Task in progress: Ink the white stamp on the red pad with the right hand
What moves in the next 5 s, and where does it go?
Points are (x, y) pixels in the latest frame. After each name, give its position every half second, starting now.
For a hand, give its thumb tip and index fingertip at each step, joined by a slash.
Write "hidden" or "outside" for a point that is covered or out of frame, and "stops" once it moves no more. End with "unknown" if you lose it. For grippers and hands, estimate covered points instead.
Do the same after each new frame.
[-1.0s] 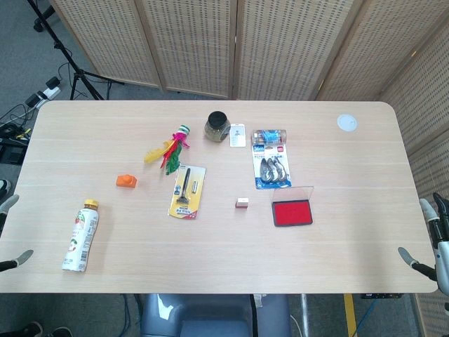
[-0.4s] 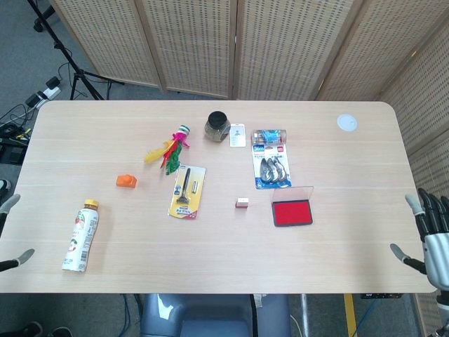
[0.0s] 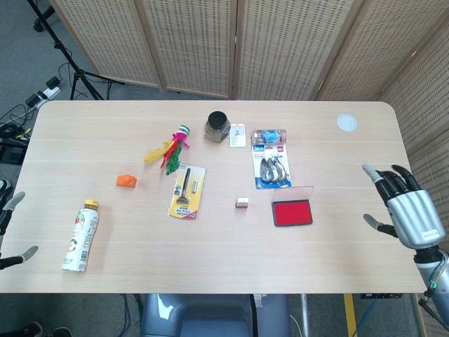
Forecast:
small white stamp: (242, 203) (242, 203) (242, 203) (242, 203) (242, 203) (242, 203) (242, 203) (242, 204) (248, 206) (275, 208) (284, 208)
left robot hand: (37, 247)/(24, 192) (36, 242)/(21, 188) (32, 239)/(14, 185) (31, 238)/(13, 184) (30, 237)/(13, 184) (29, 237)/(11, 184) (28, 237)/(10, 184) (27, 237)/(10, 184) (29, 239)/(12, 185) (33, 242)/(17, 188) (34, 242)/(19, 188)
right robot hand: (364, 216)/(363, 165) (311, 212)/(289, 167) (264, 210)/(246, 178) (250, 209)/(241, 187) (248, 209)/(241, 190) (248, 208)/(242, 192) (247, 207)/(244, 195) (246, 206)/(245, 199) (252, 208)/(250, 201) (280, 210)/(277, 203) (289, 209)/(287, 203)

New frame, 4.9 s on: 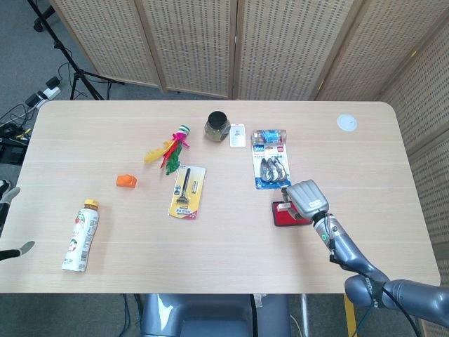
small white stamp: (284, 207) (285, 209) (287, 211) (287, 212) (288, 212) (288, 214) (293, 206) (317, 204) (318, 208) (319, 209) (321, 209)
left robot hand: (34, 242)/(19, 188) (34, 242)/(20, 188) (35, 242)/(21, 188) (36, 242)/(22, 188) (35, 242)/(21, 189) (34, 243)/(21, 189) (35, 243)/(22, 190) (37, 244)/(25, 190) (39, 244)/(27, 191) stops
right robot hand: (288, 209)/(286, 202) (290, 211)/(288, 205) (291, 213)/(289, 207) (292, 214)/(290, 208) (293, 215)/(291, 208) (292, 216)/(290, 210) (297, 209)/(295, 203) (323, 206)/(322, 200) (323, 210)/(322, 204) (324, 211)/(323, 204) (328, 211)/(327, 204)

